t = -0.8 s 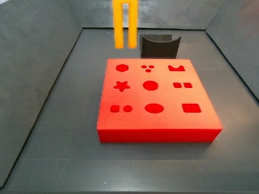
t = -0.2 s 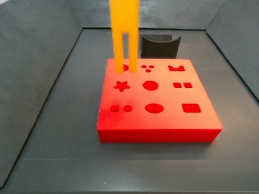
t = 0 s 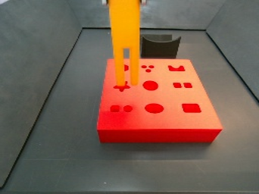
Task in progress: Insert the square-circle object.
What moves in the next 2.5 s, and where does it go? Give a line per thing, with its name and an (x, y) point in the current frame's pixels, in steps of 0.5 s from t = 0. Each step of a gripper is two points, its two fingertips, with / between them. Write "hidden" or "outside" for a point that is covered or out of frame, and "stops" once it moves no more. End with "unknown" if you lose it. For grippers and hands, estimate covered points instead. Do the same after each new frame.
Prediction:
yellow two-pronged square-circle peg: (125, 35) (121, 55) (121, 64) (122, 66) (121, 70) (123, 77)
gripper: (138, 1)/(109, 2) (132, 30)/(103, 31) (132, 39)/(104, 39) (136, 39)/(109, 39) (132, 44)/(106, 44) (136, 53)/(111, 53)

